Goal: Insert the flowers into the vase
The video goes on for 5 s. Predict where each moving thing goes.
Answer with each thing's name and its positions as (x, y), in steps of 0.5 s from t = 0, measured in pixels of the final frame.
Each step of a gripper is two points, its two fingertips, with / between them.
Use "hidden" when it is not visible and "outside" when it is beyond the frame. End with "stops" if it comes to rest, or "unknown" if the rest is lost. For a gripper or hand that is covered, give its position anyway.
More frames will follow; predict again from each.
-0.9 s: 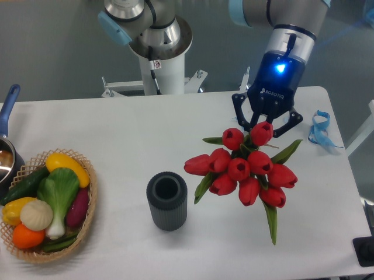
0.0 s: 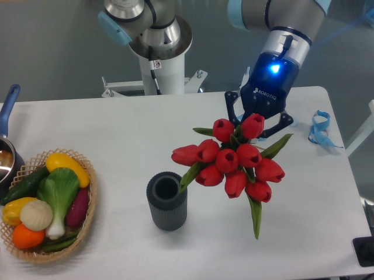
red tulip bouquet: (235, 160) (205, 138) (175, 116) (161, 131) (150, 147) (148, 165) (149, 178) (149, 190) (153, 193) (152, 190) (151, 189)
gripper: (237, 152)/(237, 152) (211, 146)/(211, 146) (182, 139)/(182, 139) (167, 154)/(167, 154) (158, 166)/(158, 166) (154, 176)/(154, 176) (160, 187)/(159, 186) (164, 192)/(158, 183) (170, 195)/(156, 178) (189, 194)/(164, 167) (264, 145)/(230, 131)

